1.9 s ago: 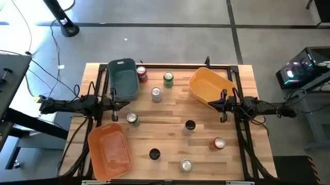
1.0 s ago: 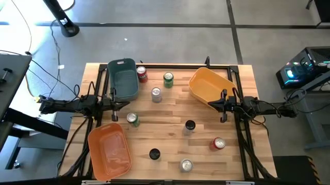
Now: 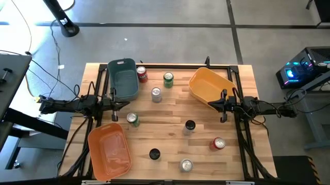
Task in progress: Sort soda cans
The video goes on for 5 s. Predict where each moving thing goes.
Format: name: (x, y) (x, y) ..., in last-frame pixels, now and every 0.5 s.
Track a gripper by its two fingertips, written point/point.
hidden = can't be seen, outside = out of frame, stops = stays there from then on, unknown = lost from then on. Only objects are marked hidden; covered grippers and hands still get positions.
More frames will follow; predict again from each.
robot's left gripper: (130, 103)/(130, 103) (130, 103)/(130, 103) (130, 103)/(130, 103) (130, 103)/(130, 103) (130, 103)/(130, 103) (98, 78)/(98, 78) (123, 73)/(123, 73) (128, 64)/(130, 67) (137, 79)/(140, 85) (151, 92)/(155, 100) (153, 92)/(157, 99)
robot's right gripper: (208, 103)/(208, 103) (208, 103)/(208, 103) (212, 98)/(212, 98) (246, 80)/(246, 80) (230, 80)/(230, 80) (209, 73)/(209, 73) (211, 65)/(211, 65) (202, 80)/(204, 75) (187, 97)/(190, 91) (185, 94)/(187, 88) (189, 91)/(192, 85)

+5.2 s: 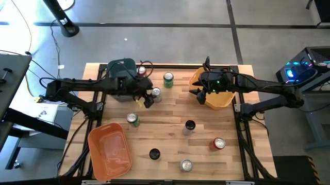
teal plastic bin: (123, 80) (123, 80) (123, 80) (123, 80) (123, 80) (123, 80) (123, 80) (123, 80) (123, 80) (120, 86) (119, 87)
robot's left gripper: (153, 88)/(157, 96) (153, 83)/(158, 95) (153, 81)/(158, 93) (154, 84)/(161, 94) (153, 87)/(159, 97) (153, 89)/(158, 97) (151, 83)/(155, 91) (117, 76)/(125, 82) (119, 89)/(127, 93) (111, 95)/(119, 100) (117, 93)/(125, 97)
robot's right gripper: (189, 91)/(192, 85) (189, 90)/(192, 84) (189, 88)/(192, 82) (188, 87)/(191, 81) (185, 88)/(189, 82) (184, 87)/(188, 81) (186, 85)/(190, 79) (186, 79)/(189, 73) stops

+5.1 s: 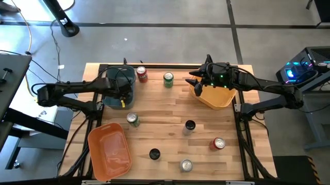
robot's left gripper: (117, 92)/(125, 96) (118, 92)/(128, 95) (117, 91)/(127, 95) (116, 87)/(126, 90) (120, 90)/(130, 92) (122, 91)/(133, 94) (116, 87)/(128, 91) (121, 74)/(132, 80) (138, 66)/(149, 70) (138, 67)/(149, 74) (139, 64)/(149, 71)

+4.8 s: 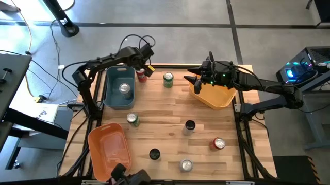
red soda can: (142, 75) (142, 75) (142, 75) (143, 75) (148, 77) (153, 79) (147, 78) (142, 78) (137, 77) (135, 76) (133, 74)
yellow plastic bin: (212, 88) (212, 88) (212, 88) (212, 88) (212, 88) (212, 88) (208, 91) (204, 94) (199, 97) (194, 98) (191, 98)
robot's left gripper: (137, 65)/(147, 72) (136, 65)/(146, 72) (138, 69)/(147, 76) (139, 71)/(146, 75) (140, 67)/(147, 72) (147, 73)/(153, 80) (143, 78)/(149, 85) (133, 75)/(140, 82) (128, 72)/(136, 79) (128, 72)/(136, 78) (124, 70)/(132, 77)
robot's right gripper: (184, 76)/(187, 70) (184, 76)/(187, 70) (184, 76)/(187, 70) (184, 77)/(187, 70) (186, 77)/(189, 70) (194, 86)/(199, 82) (208, 95)/(209, 95) (196, 99)/(196, 99) (178, 100)/(178, 100) (163, 93)/(163, 93) (162, 75)/(164, 74)

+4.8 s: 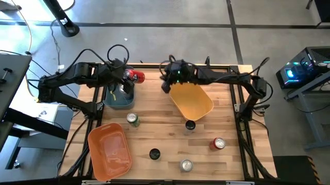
red soda can: (135, 76) (131, 72) (133, 74) (133, 75) (132, 75) (131, 75) (130, 74) stops
green soda can: hidden hidden (168, 80) (168, 80) (169, 80) (169, 79) (172, 78) (180, 75) (189, 72) (195, 69) (203, 73)
robot's left gripper: (126, 72)/(134, 78) (121, 69)/(129, 75) (123, 70)/(130, 76) (123, 71)/(130, 77) (123, 71)/(130, 77) (122, 70)/(130, 76) (120, 71)/(128, 77) stops
robot's right gripper: (160, 77)/(160, 77) (161, 77)/(166, 72) (163, 75)/(169, 70) (164, 79)/(171, 75) (166, 81)/(173, 76) (168, 79)/(173, 75) (169, 75)/(174, 71) (176, 71)/(181, 67) (184, 68)/(189, 64) (186, 66)/(191, 62) (196, 69)/(201, 64)

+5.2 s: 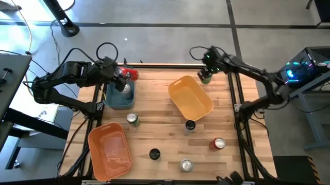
red soda can: (128, 74) (129, 72) (129, 72) (129, 72) (129, 72) (129, 71) (129, 71) (131, 73) (143, 81) (147, 80) (146, 76)
yellow plastic bin: (191, 98) (191, 98) (191, 98) (189, 98) (188, 99) (180, 97) (166, 95) (151, 92) (149, 92) (148, 92) (149, 87)
green soda can: (206, 77) (210, 84) stops
robot's left gripper: (119, 70)/(127, 76) (120, 69)/(128, 74) (120, 69)/(128, 74) (120, 69)/(128, 74) (120, 68)/(128, 74) (120, 68)/(128, 74) (120, 68)/(128, 74) (120, 68)/(128, 75) (138, 76)/(144, 83) (143, 75)/(148, 82) (143, 71)/(148, 77)
robot's right gripper: (202, 73)/(207, 69) (207, 79)/(212, 76) (204, 75)/(212, 71) (210, 85)/(214, 82) (212, 100)/(212, 100) (196, 100)/(196, 100) (181, 99)/(181, 99) (165, 89)/(165, 89) (171, 72)/(171, 72) (179, 71)/(179, 71) (180, 72)/(180, 72)

